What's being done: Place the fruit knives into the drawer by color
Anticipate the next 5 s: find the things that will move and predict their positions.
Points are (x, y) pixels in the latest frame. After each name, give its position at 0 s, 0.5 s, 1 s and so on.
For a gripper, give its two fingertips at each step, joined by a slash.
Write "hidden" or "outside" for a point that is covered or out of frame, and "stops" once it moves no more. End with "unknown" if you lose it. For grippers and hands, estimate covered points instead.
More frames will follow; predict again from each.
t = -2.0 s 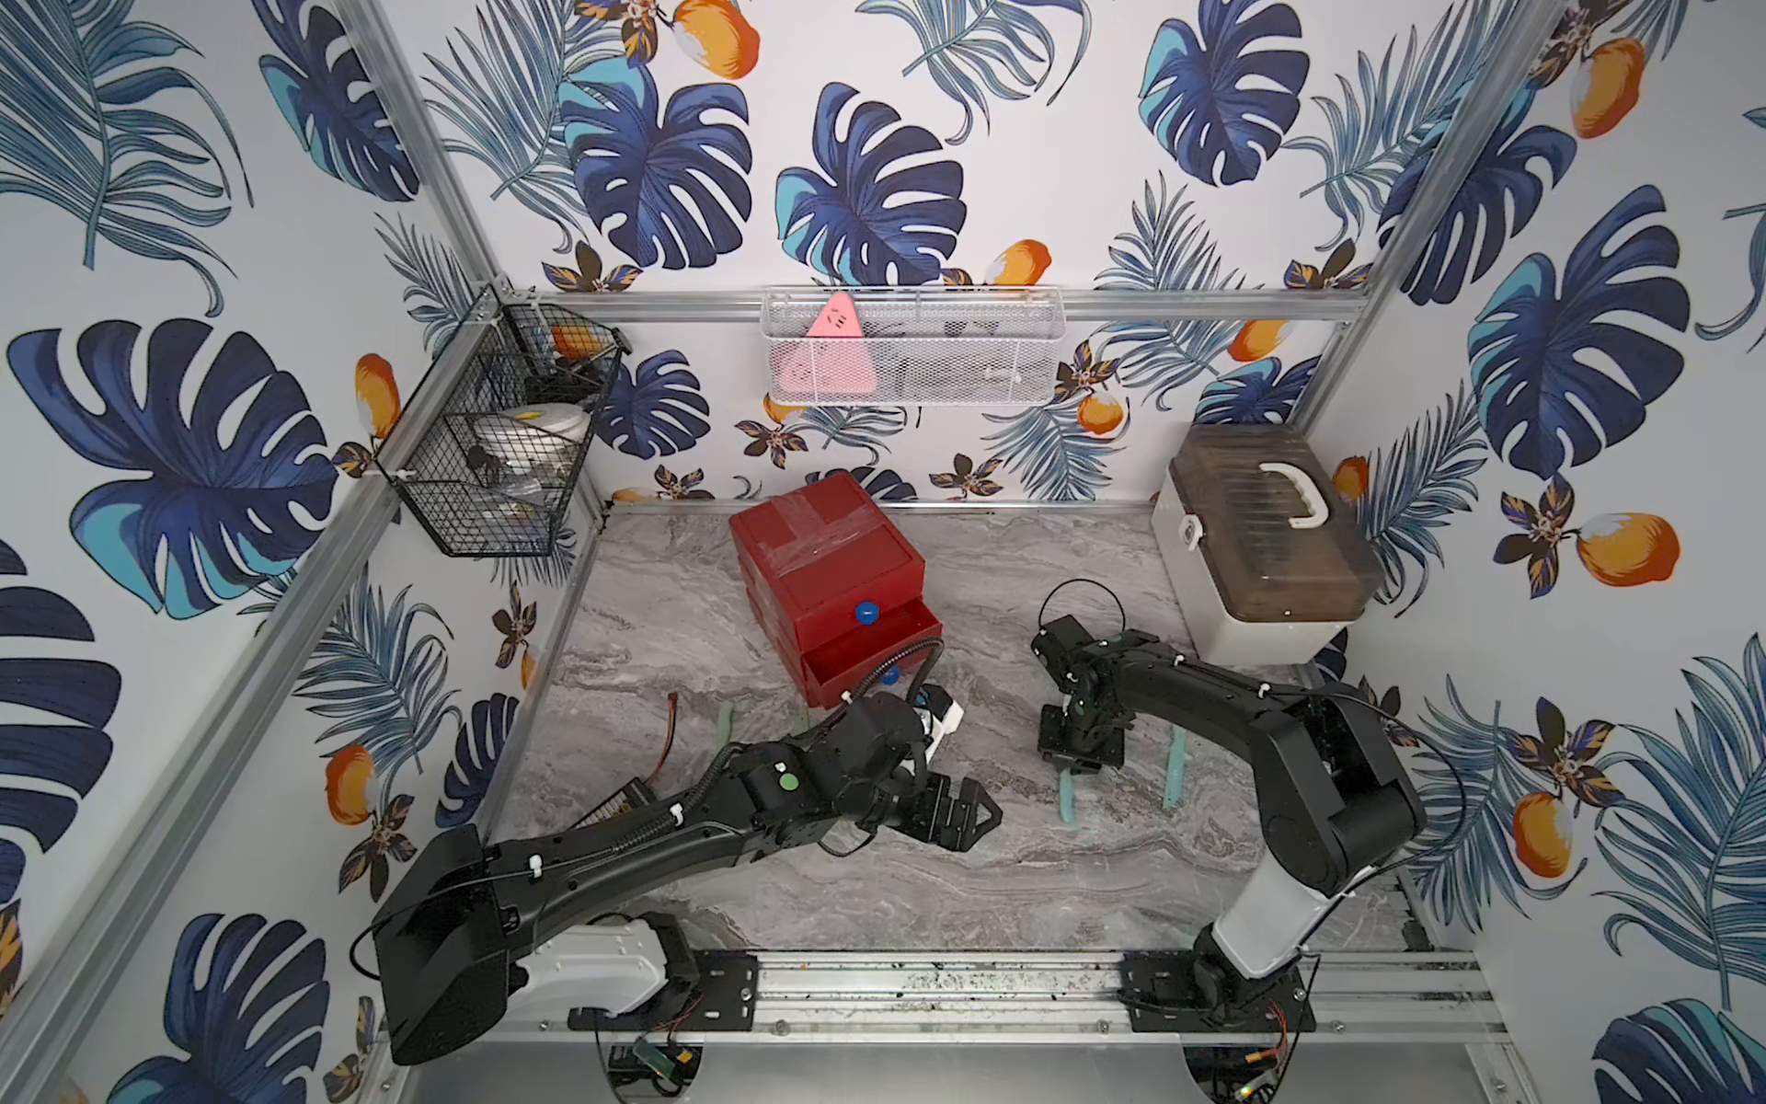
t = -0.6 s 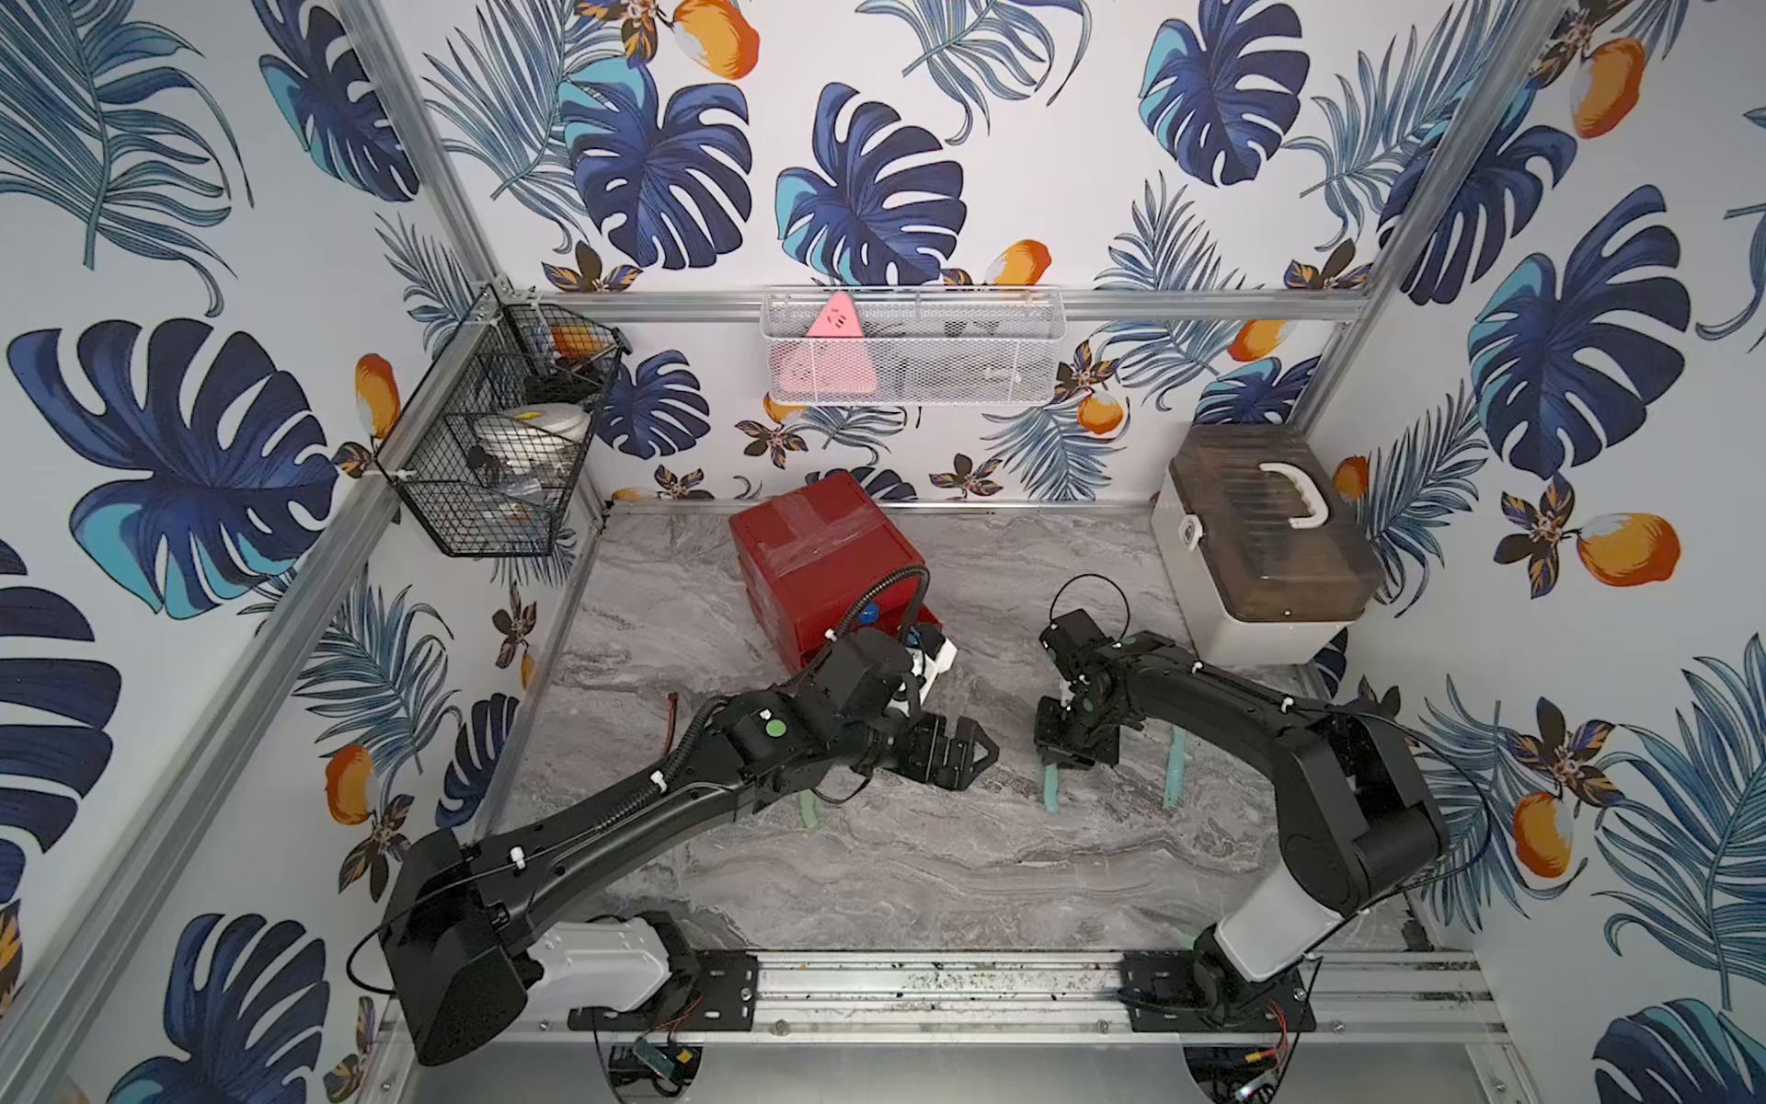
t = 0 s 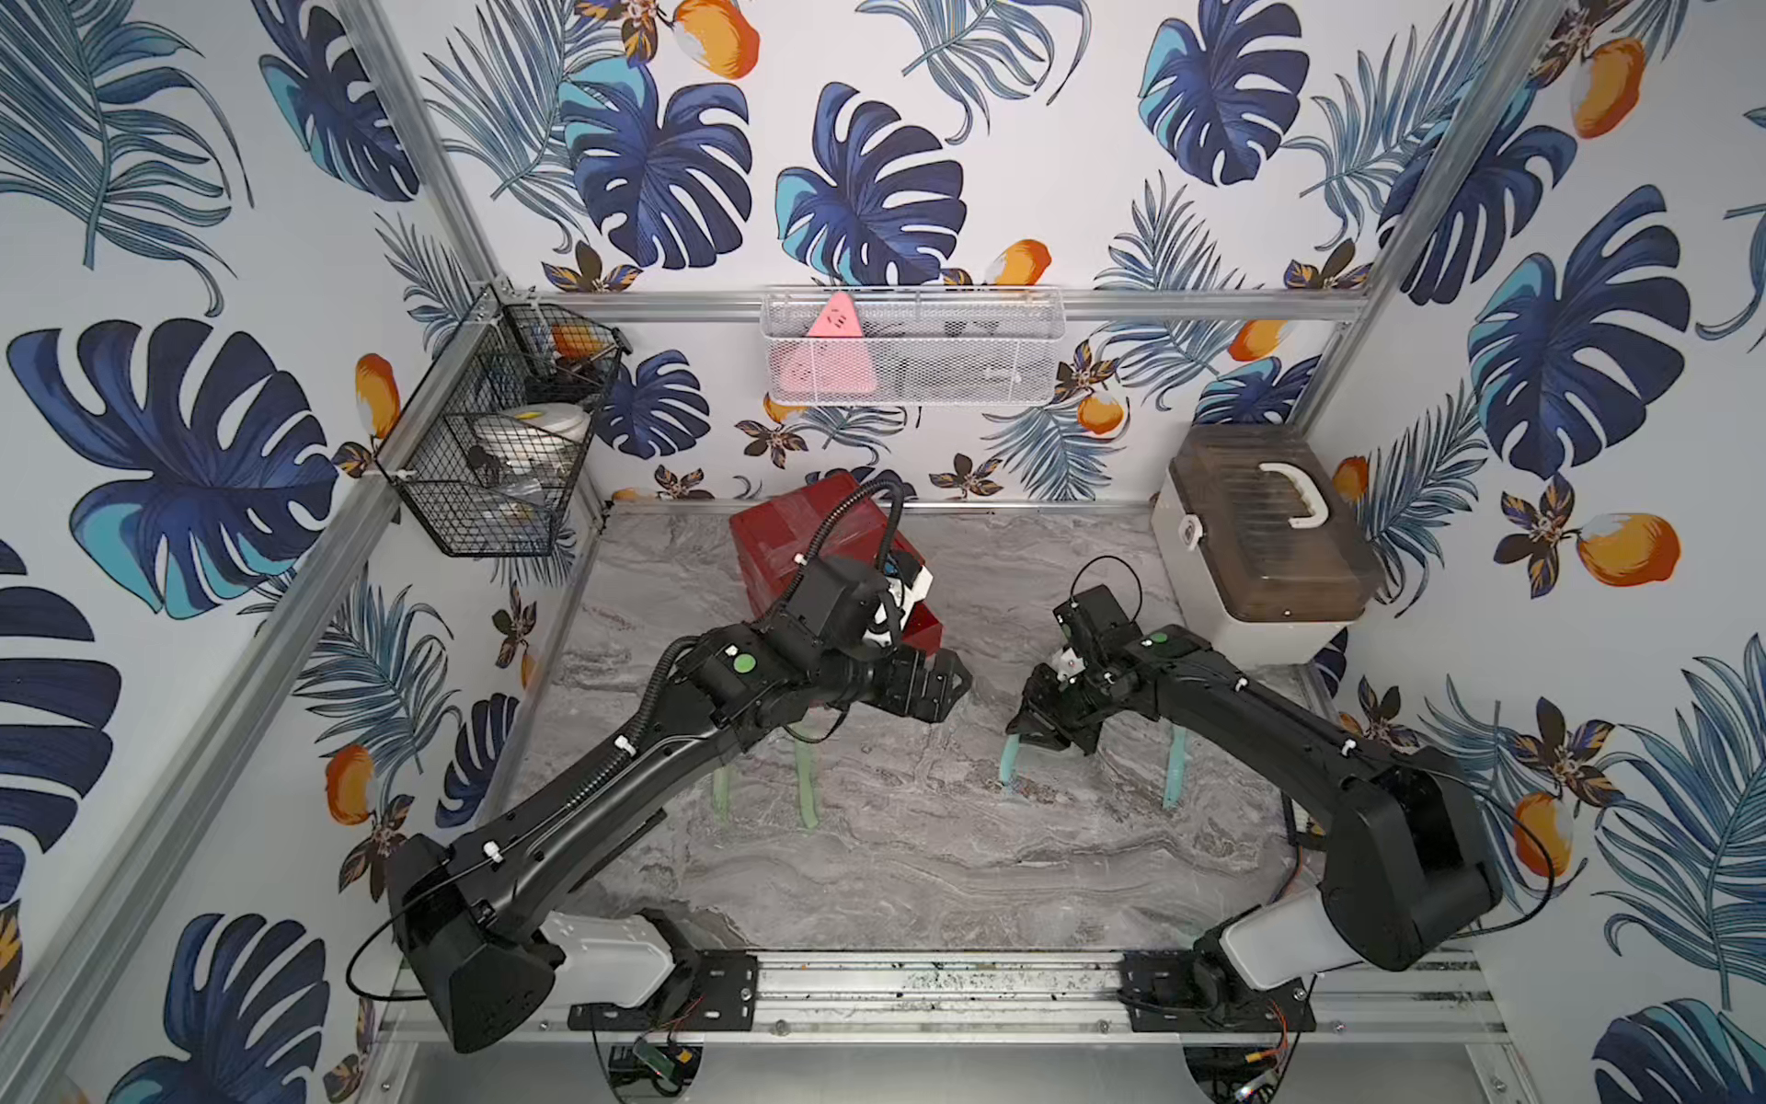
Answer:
teal fruit knife: (1015, 734) hidden hidden hidden hidden hidden (853, 635) stops
teal fruit knife: (1175, 756) (1175, 756) (1175, 756) (1175, 756) (1175, 756) (1175, 756) (1175, 756) (1141, 753) (1083, 749) (1038, 745) (1033, 745)
robot's left gripper: (901, 659)/(970, 681) (852, 598)/(928, 616) (832, 609)/(907, 625) (825, 623)/(899, 636) (826, 625)/(898, 638) (893, 674)/(959, 688) (963, 745)/(1025, 759) (964, 748)/(1025, 763) (943, 745)/(1004, 757) (915, 755)/(976, 766) (911, 757)/(972, 768)
robot's right gripper: (1009, 731)/(1017, 737) (909, 644)/(915, 651) (878, 623)/(883, 631) (866, 612)/(879, 639) (875, 599)/(887, 625) (1074, 631)/(1113, 672) (1138, 702)/(1194, 742) (1160, 729)/(1179, 739) (1064, 729)/(1075, 732) (1024, 729)/(1048, 732) (1033, 732)/(1037, 732)

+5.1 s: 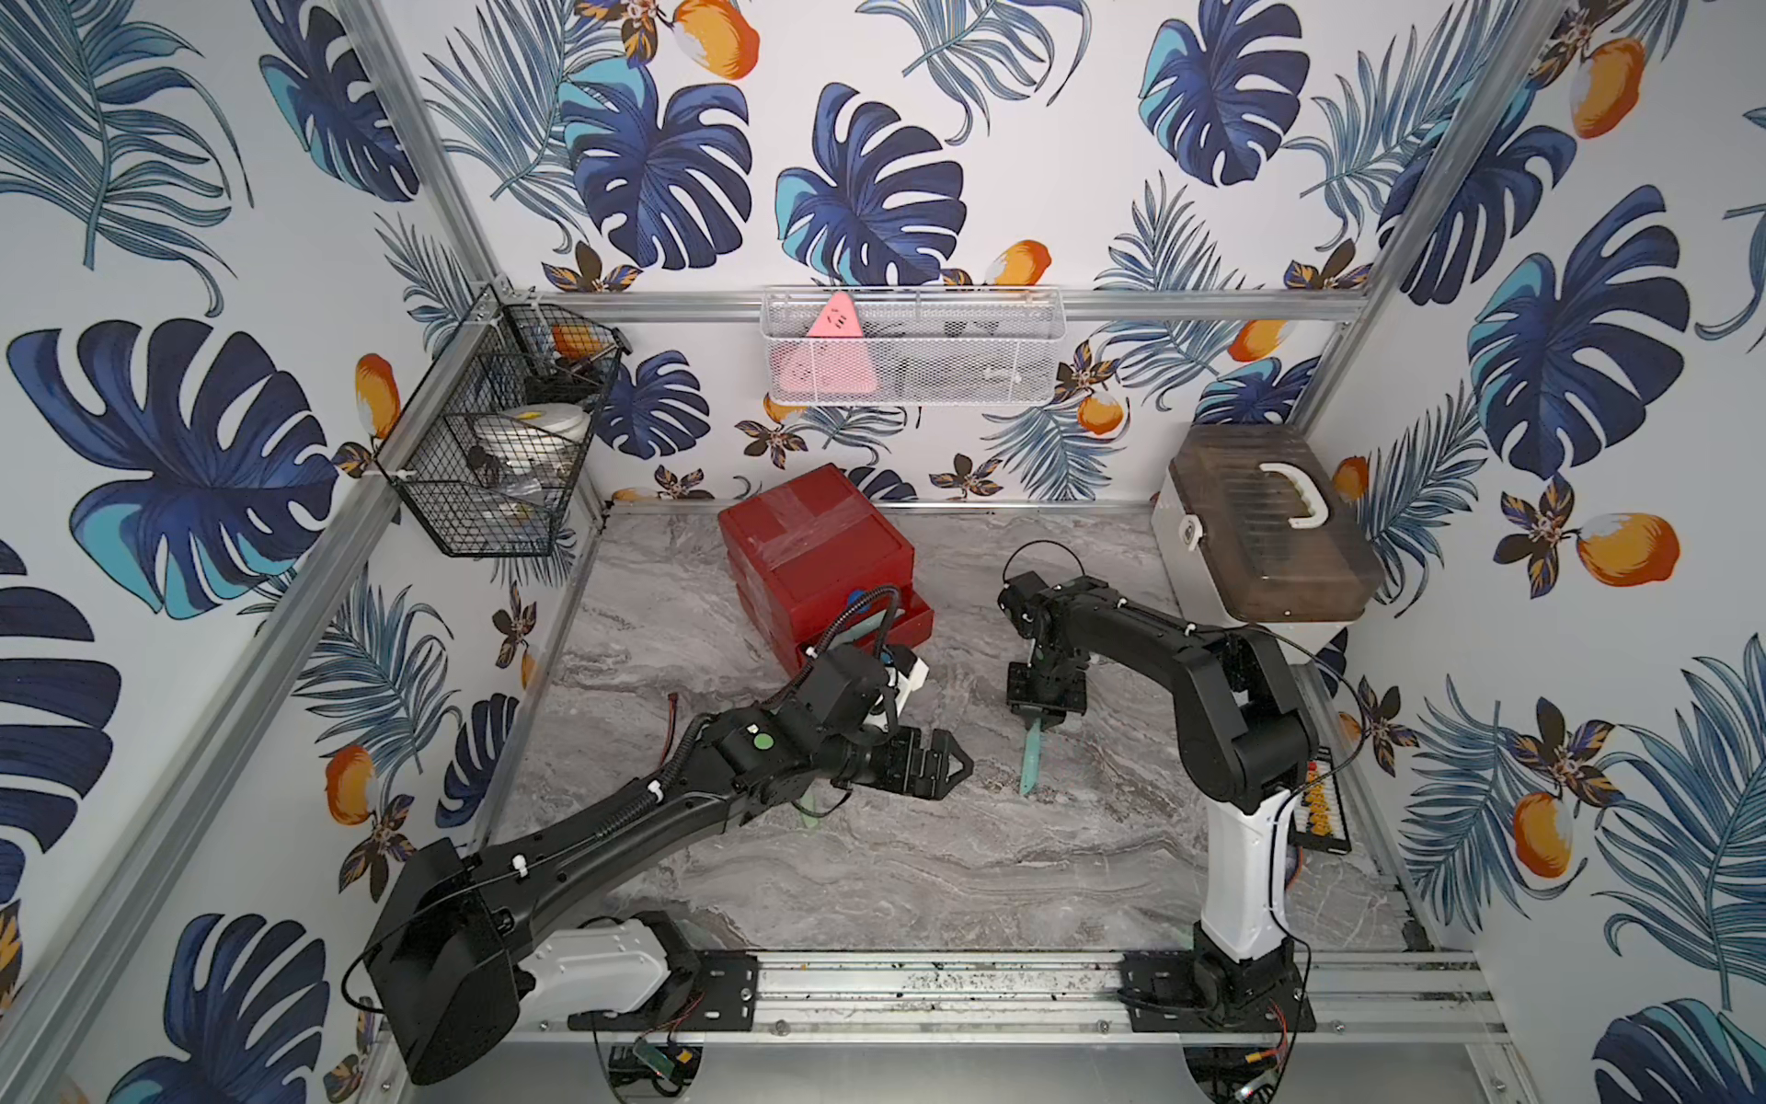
teal fruit knife: (1032, 745) (1027, 741) (1021, 738) (1013, 739) (998, 731) (989, 726) (979, 695) hidden hidden hidden hidden
robot's left gripper: (910, 756)/(972, 767) (907, 752)/(968, 763) (922, 762)/(979, 770) (954, 754)/(999, 762) (975, 751)/(1005, 755) (991, 756)/(994, 755) (994, 735)/(997, 736) (903, 660)/(908, 663) (866, 621)/(870, 626) stops
robot's right gripper: (1030, 731)/(1039, 733) (1026, 717)/(1036, 720) (1020, 713)/(1029, 716) (1013, 711)/(1022, 714) (995, 710)/(1003, 714) (986, 701)/(994, 706) (989, 682)/(1040, 713) (1023, 708)/(1073, 746) (1019, 709)/(1072, 745) (1023, 697)/(1076, 733) (1034, 687)/(1085, 725)

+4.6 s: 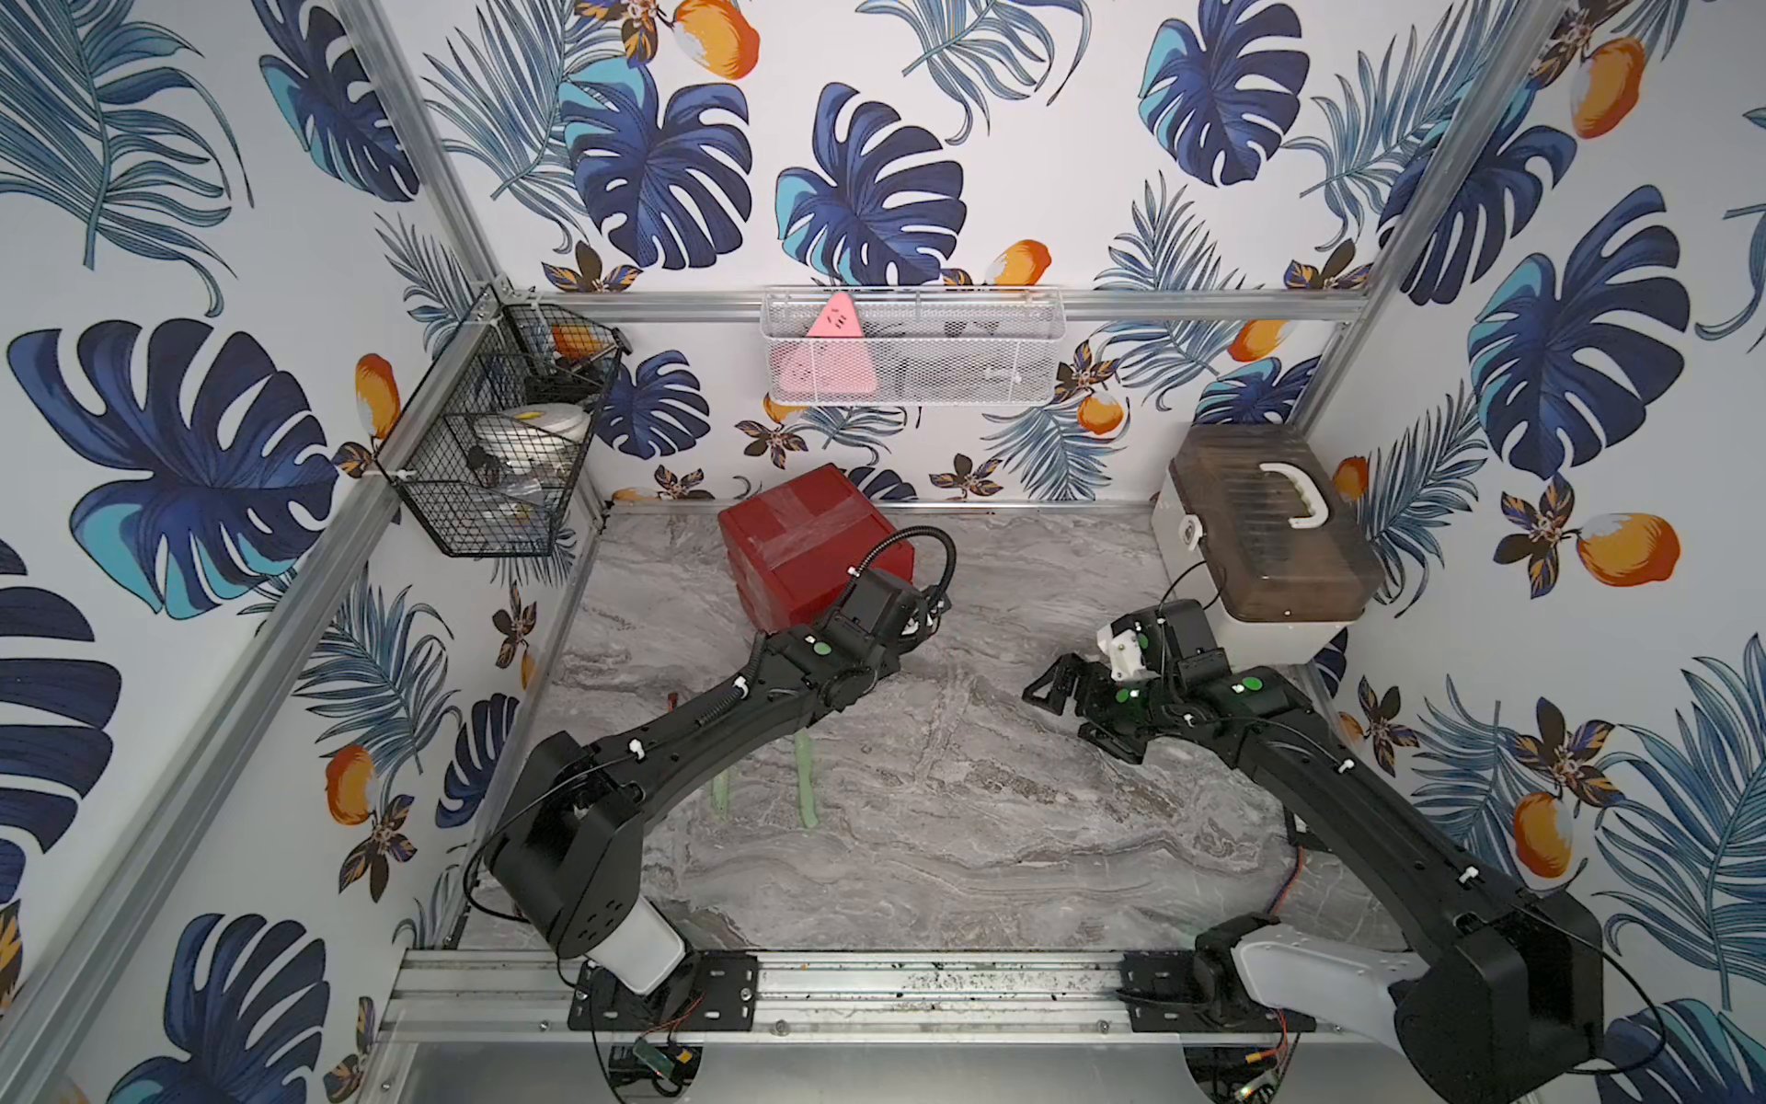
red drawer with blue knob: (861, 638) (861, 638) (859, 636) (854, 630) (850, 624) (850, 624) (850, 624) (836, 603) (828, 591) stops
robot's left gripper: (860, 620)/(863, 625) (857, 616)/(860, 622) (837, 621)/(839, 626) (809, 573)/(845, 632) (791, 547)/(838, 602) (814, 473)/(817, 475) (776, 506)/(778, 506) stops
robot's right gripper: (1025, 695)/(1078, 731) (1035, 686)/(1085, 725) (1037, 690)/(1086, 731) (1036, 692)/(1085, 733) (1026, 681)/(1065, 721) (962, 665)/(963, 666) (911, 657)/(912, 659) (852, 631)/(853, 632) (849, 647)/(850, 649) (845, 642)/(857, 679) (841, 635)/(849, 661)

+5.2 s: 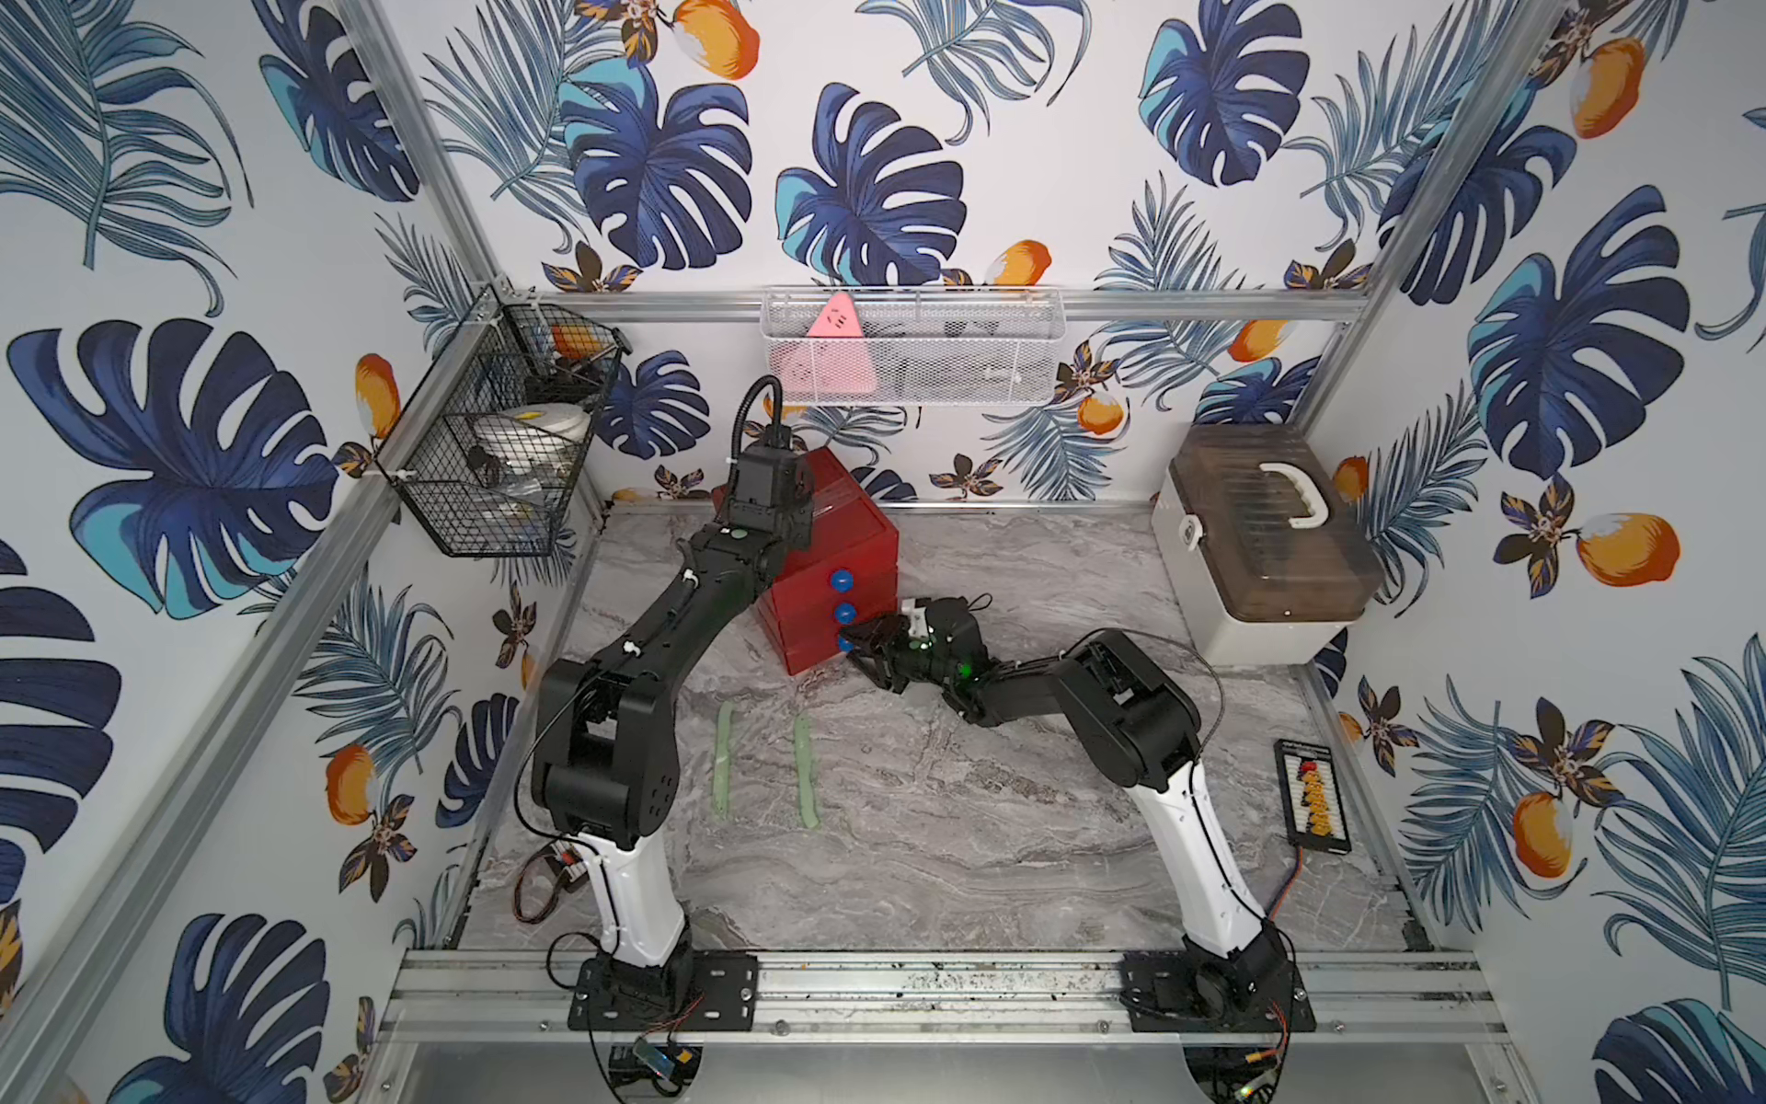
red drawer with blue knob: (831, 624) (840, 638) (849, 652) stops
robot's left gripper: (778, 513)/(781, 513) (778, 512)/(781, 512) (776, 512)/(778, 512) (768, 510)/(785, 512) (726, 538)/(799, 545) (671, 620)/(750, 624) (689, 727)/(741, 724) (713, 742)/(754, 734) (709, 758)/(750, 749) (709, 763)/(745, 757) (719, 761)/(735, 758)
robot's right gripper: (841, 629)/(848, 652) (846, 637)/(850, 650) (865, 671)/(869, 685) (865, 658)/(876, 705) (887, 667)/(900, 716) (847, 678)/(879, 705) (845, 753)/(894, 759) (850, 753)/(901, 755) stops

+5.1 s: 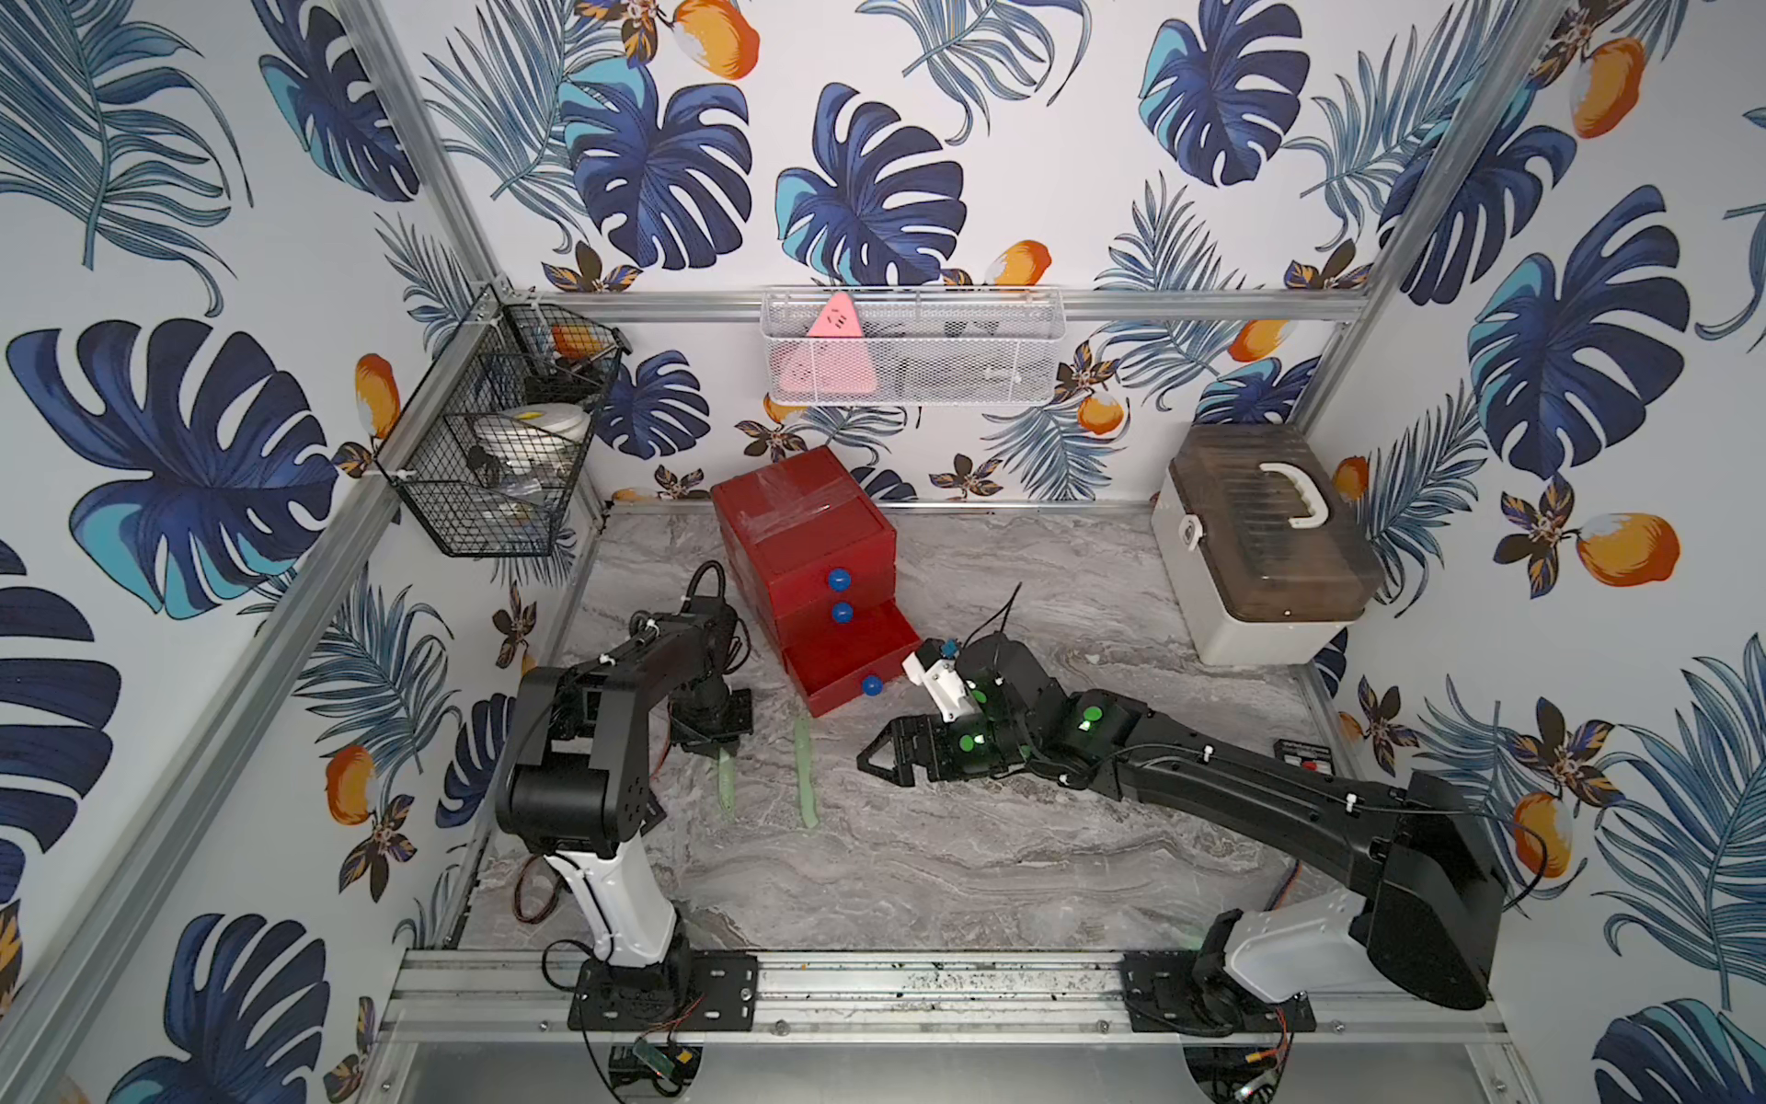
light green fruit knife: (726, 759) (726, 759) (732, 758) (738, 753) (739, 748) (753, 745) (764, 742) hidden hidden hidden hidden
robot's left gripper: (722, 761)/(733, 759) (723, 759)/(732, 758) (727, 750)/(738, 748) (737, 744)/(742, 742) (742, 737)/(745, 736) (749, 731)/(755, 730) (794, 721)/(800, 723) (860, 660)/(863, 665) (884, 636)/(887, 641) (849, 594)/(887, 643) (814, 616)/(876, 656)
robot's right gripper: (860, 761)/(913, 757) (868, 755)/(921, 753) (875, 754)/(928, 756) (874, 752)/(925, 755) (880, 753)/(932, 757) (892, 744)/(943, 753) (933, 729)/(978, 751) (954, 731)/(992, 766) (964, 717)/(1000, 755) stops

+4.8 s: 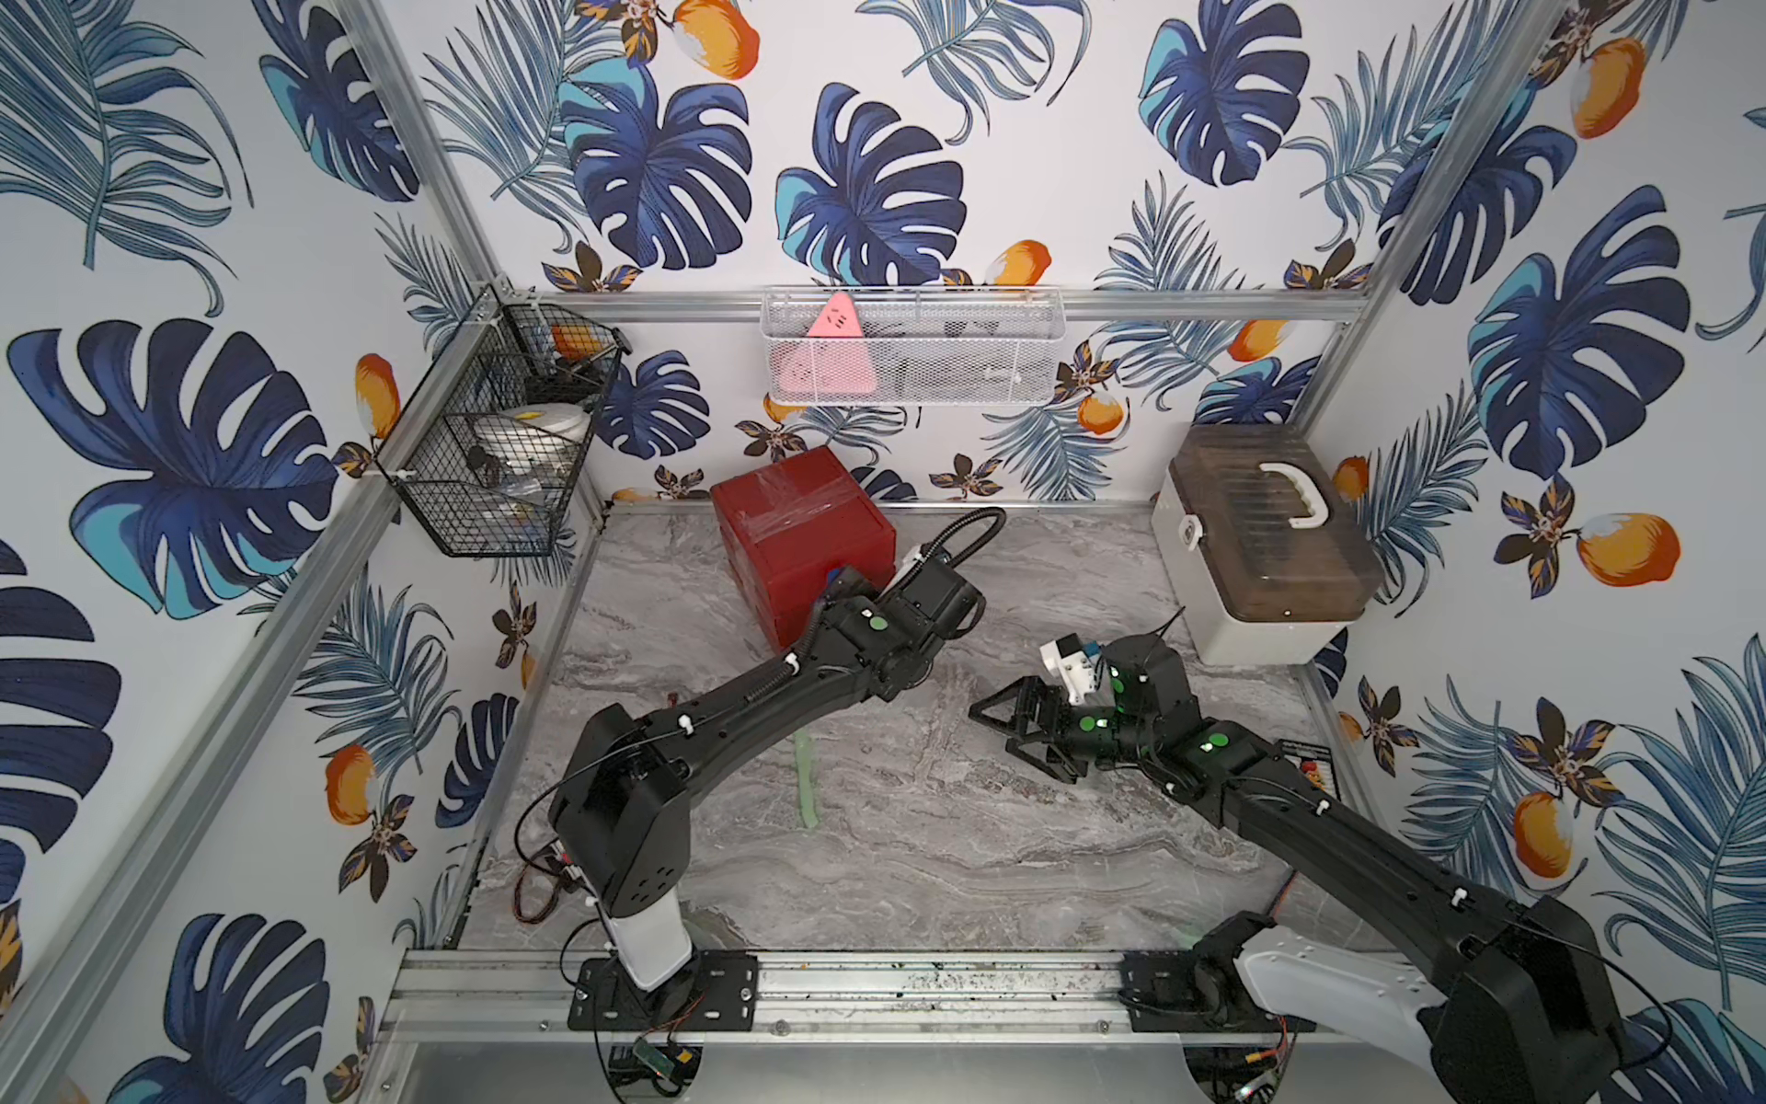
robot's left gripper: (834, 585)/(889, 627) (767, 720)/(839, 744) (755, 789)/(804, 784) (776, 787)/(820, 780) (784, 788)/(806, 784) (787, 787)/(800, 785) (787, 785)/(800, 783) (787, 780)/(799, 779) (786, 769)/(798, 768) (782, 776)/(795, 775) (792, 788)/(805, 789)
robot's right gripper: (972, 712)/(1006, 746) (936, 784)/(977, 792) (904, 805)/(949, 805) (902, 798)/(948, 799) (899, 792)/(946, 796) (893, 787)/(941, 791) (891, 786)/(939, 790) (887, 785)/(937, 790) (885, 784)/(934, 790) (885, 786)/(933, 793) (912, 778)/(960, 791)

